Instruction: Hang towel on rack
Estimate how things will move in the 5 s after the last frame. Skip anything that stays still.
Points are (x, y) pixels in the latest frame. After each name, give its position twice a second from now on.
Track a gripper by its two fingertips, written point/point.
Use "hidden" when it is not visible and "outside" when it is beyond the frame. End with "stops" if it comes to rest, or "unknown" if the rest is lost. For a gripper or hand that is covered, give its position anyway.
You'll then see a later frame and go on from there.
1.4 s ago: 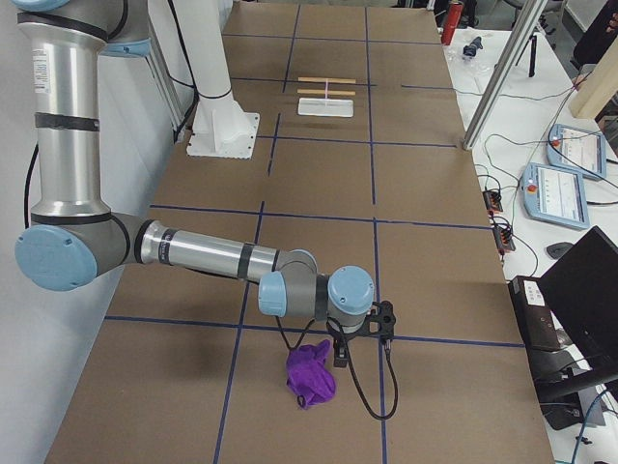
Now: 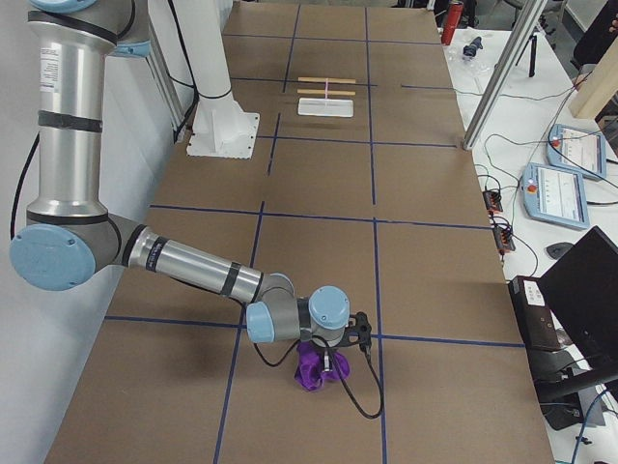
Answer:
purple towel: (319, 366) (384, 264) (388, 201) (382, 148) (376, 109) (370, 96) (365, 84) stops
robot's left gripper: outside outside outside outside/(368, 1) (375, 11)/(377, 9) (380, 20)/(388, 12) (371, 45)/(385, 35) (364, 60)/(380, 50) (360, 69)/(375, 61) (359, 70)/(371, 64) (364, 69)/(365, 69)
robot's right gripper: (324, 350)/(324, 354) (385, 255)/(386, 258) (411, 168)/(411, 171) (398, 126)/(398, 129) (367, 92)/(367, 94) (365, 77)/(365, 79) (362, 76)/(362, 78) stops

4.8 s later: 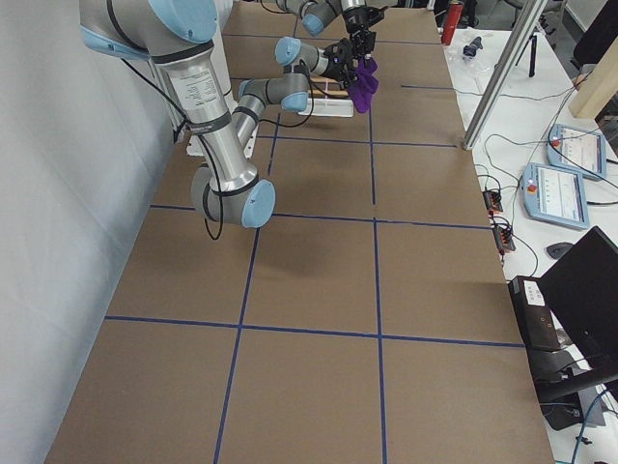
purple towel: (363, 85) (362, 85) (359, 87) (356, 90) (351, 91) (345, 88) (339, 86) (334, 84) stops
robot's left gripper: (363, 70)/(367, 68) (362, 69)/(362, 69) (360, 68)/(361, 68) (360, 66)/(361, 66) (355, 58)/(355, 58) (345, 64)/(346, 64) (337, 60)/(337, 60) (338, 57)/(338, 57) (339, 55)/(339, 55) (340, 55)/(341, 56) (338, 52)/(345, 59)
robot's right gripper: (360, 75)/(360, 77) (359, 73)/(360, 79) (355, 67)/(358, 88) (344, 82)/(347, 107) (344, 106)/(348, 130) (365, 145)/(370, 170) (368, 177)/(374, 201) (362, 201)/(369, 225) (360, 212)/(365, 237) (361, 217)/(366, 244) (364, 230)/(369, 257)

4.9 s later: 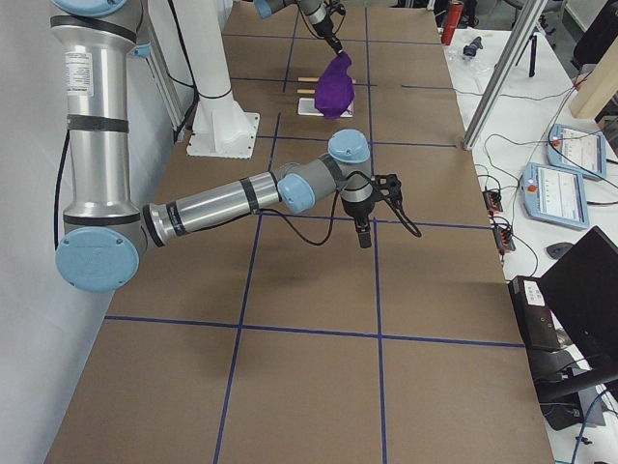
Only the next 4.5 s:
robot's left gripper: (338, 53)/(344, 59) (342, 46)/(346, 57) (362, 22)/(362, 36) (367, 4)/(364, 15) outside/(351, 0) outside/(344, 1) stops
robot's right gripper: (363, 227)/(368, 254) (360, 251)/(367, 280) (348, 286)/(356, 316) (337, 304)/(341, 337) (337, 289)/(340, 323) (332, 287)/(332, 321) (334, 289)/(334, 323) (342, 286)/(342, 321) stops

